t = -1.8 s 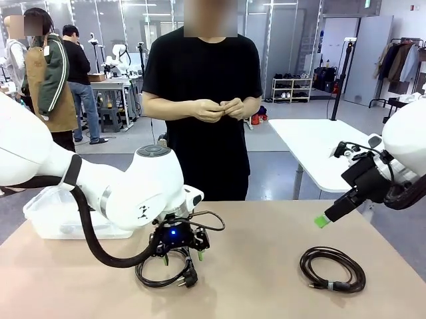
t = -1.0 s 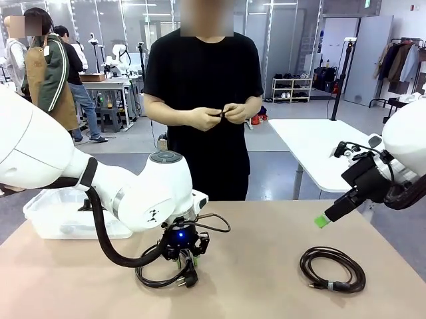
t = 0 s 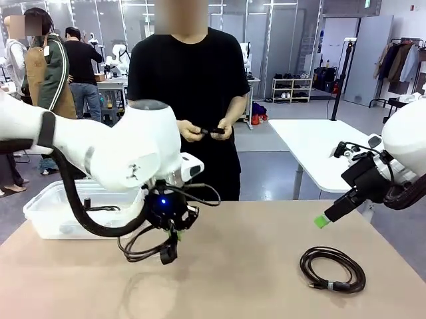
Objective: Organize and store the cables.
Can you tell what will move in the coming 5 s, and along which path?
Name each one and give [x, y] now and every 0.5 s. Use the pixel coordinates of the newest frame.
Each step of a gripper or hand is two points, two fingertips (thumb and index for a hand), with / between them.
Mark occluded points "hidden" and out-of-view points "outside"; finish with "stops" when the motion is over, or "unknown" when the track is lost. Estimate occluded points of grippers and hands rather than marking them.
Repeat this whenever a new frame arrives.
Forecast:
coiled black power cord: [148, 243] [140, 242] [140, 241] [102, 205] [72, 178] [77, 191] [83, 203] stops
small coiled black cable: [208, 132] [196, 100] [204, 97] [228, 97] [247, 98] [243, 102] [238, 107] [229, 113] [219, 119] [220, 143] [247, 161]
hand on the left: [200, 130]/[202, 136] [196, 84]/[198, 89] [202, 84]/[206, 87] [226, 83]/[229, 86] [244, 84]/[247, 86] [240, 90]/[243, 92] [236, 96]/[240, 98] [227, 102]/[230, 106] [217, 107]/[218, 111] [214, 139]/[215, 146] [241, 161]/[237, 167]
hand on the right: [218, 128]/[212, 134] [200, 89]/[197, 86] [207, 88]/[205, 84] [231, 87]/[229, 83] [249, 87]/[248, 82] [245, 90]/[243, 85] [241, 93]/[238, 88] [232, 101]/[230, 97] [222, 108]/[220, 112] [230, 139]/[227, 147] [255, 156]/[258, 161]
robot's left gripper: [181, 238]/[175, 238] [174, 233]/[167, 233] [174, 233]/[167, 232] [133, 187]/[128, 186] [100, 177]/[95, 176] [100, 190]/[95, 190] [111, 198]/[87, 198] [111, 192]/[85, 192] stops

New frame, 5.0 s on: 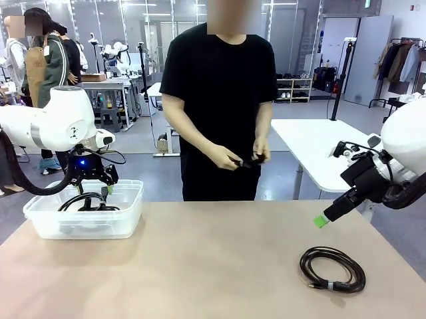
small coiled black cable: [247, 161] [286, 204] [303, 222] stops
hand on the left: [241, 161]/[237, 167] [279, 196]/[268, 203] [256, 207]/[245, 214] [192, 201]/[186, 207] [168, 197]/[164, 204] [179, 195]/[176, 202] [185, 192]/[182, 198] [190, 189]/[188, 195] [170, 187]/[168, 194] [144, 182]/[144, 192] [147, 185]/[145, 195]
hand on the right: [255, 156]/[258, 161] [268, 165]/[270, 171] [262, 173]/[263, 179] [244, 181]/[245, 187] [239, 187]/[241, 193] [248, 190]/[250, 195] [254, 192]/[257, 198] [261, 195]/[265, 200] [243, 196]/[246, 201] [207, 196]/[209, 201] [211, 195]/[213, 200]
robot's left gripper: [109, 193]/[82, 193] [102, 182]/[78, 178] [54, 187]/[38, 181] [33, 213]/[25, 205] stops
robot's right gripper: [333, 212]/[318, 223] [332, 212]/[318, 223] [332, 212]/[318, 223] [332, 212]/[318, 223] [332, 212]/[318, 223] [332, 212]/[318, 223] [331, 216]/[318, 228] [336, 246]/[335, 269] [336, 260]/[336, 284] [326, 272]/[325, 297] [325, 288]/[324, 295]

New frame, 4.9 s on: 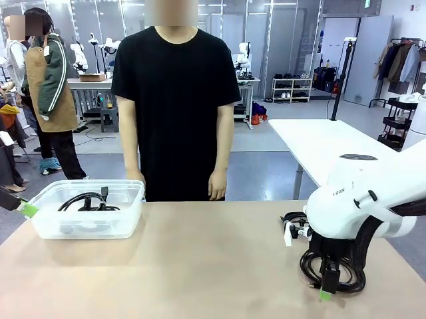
large coiled black cable: [332, 270] [332, 270] [327, 259] [319, 241] [278, 220] [229, 220] [217, 233] [213, 245] [211, 252] stops
hand on the left: [144, 184]/[143, 194] [155, 190]/[153, 197] [162, 192]/[159, 198] [166, 192]/[164, 198] stops
hand on the right: [209, 195]/[211, 200] [221, 194]/[222, 200] [228, 194]/[229, 200] stops
robot's left gripper: [33, 214]/[24, 205] [33, 214]/[24, 205] [33, 214]/[24, 205] [33, 214]/[24, 205] [33, 214]/[24, 205] [33, 214]/[24, 205] [33, 214]/[24, 205] [33, 214]/[24, 205] [37, 214]/[29, 204] [84, 214]/[79, 198] [147, 222]/[141, 203]
robot's right gripper: [325, 283]/[324, 298] [327, 286]/[327, 294] [326, 286]/[326, 291] [315, 263]/[314, 267] [272, 229]/[271, 232] [216, 230]/[214, 233] [200, 254]/[198, 256] [206, 245]/[197, 261] [212, 236]/[202, 253] [256, 220]/[248, 237] [331, 217]/[325, 234]

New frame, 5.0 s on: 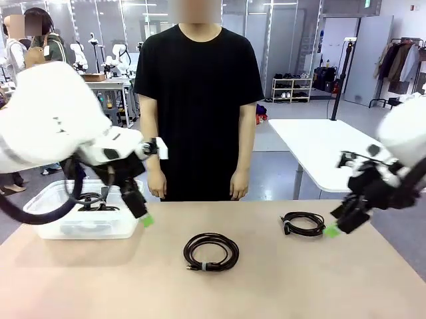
large coiled black cable: [211, 252] [211, 252] [211, 252] [211, 252] [211, 252] [211, 252] [211, 252] [205, 240] [199, 228] [190, 217] [187, 214]
robot's left gripper: [147, 222]/[141, 203] [177, 237]/[176, 215] [197, 257]/[197, 235] [199, 268]/[200, 247] [200, 269]/[201, 247] [203, 271]/[204, 248] [203, 274]/[204, 258] [204, 270]/[205, 262] [201, 256]/[202, 252] [186, 230]/[187, 226] [184, 229]/[185, 226]
robot's right gripper: [331, 217]/[325, 234] [365, 205]/[360, 221] [380, 202]/[375, 218] [381, 205]/[379, 223] stops

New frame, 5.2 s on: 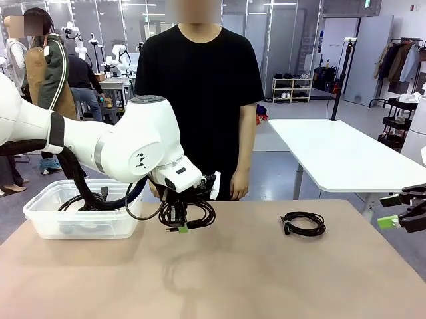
large coiled black cable: [187, 214] [150, 202] [112, 191] [83, 183] [85, 193] [86, 201] stops
robot's left gripper: [184, 230]/[185, 226] [165, 204]/[166, 201] [100, 190]/[101, 187] [75, 199]/[76, 196] [72, 210]/[78, 194] [73, 203]/[79, 184] [74, 201]/[79, 181] [74, 201]/[79, 182] [74, 201]/[79, 182] [69, 194]/[76, 175] [33, 204]/[43, 182]

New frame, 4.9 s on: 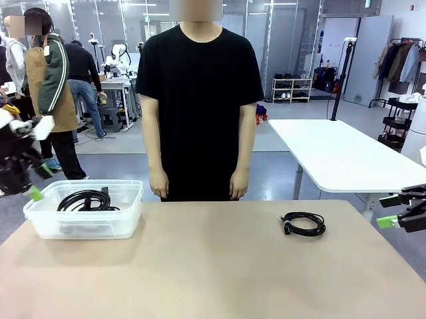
small coiled black cable: [304, 224] [304, 224] [304, 224] [304, 224] [304, 224] [304, 224] [304, 224] [304, 224] [304, 224] [298, 224] [295, 222]
robot's left gripper: [42, 198]/[52, 177] [10, 227]/[18, 203] [7, 234]/[15, 210] stops
robot's right gripper: [381, 205]/[379, 223] [382, 205]/[379, 222] [382, 205]/[379, 222] [380, 204]/[378, 222] [322, 188]/[308, 200] [299, 199]/[280, 206] [297, 207]/[275, 212] [296, 220]/[272, 222] [285, 226]/[278, 227] [281, 226]/[280, 226] [280, 224]/[277, 224]

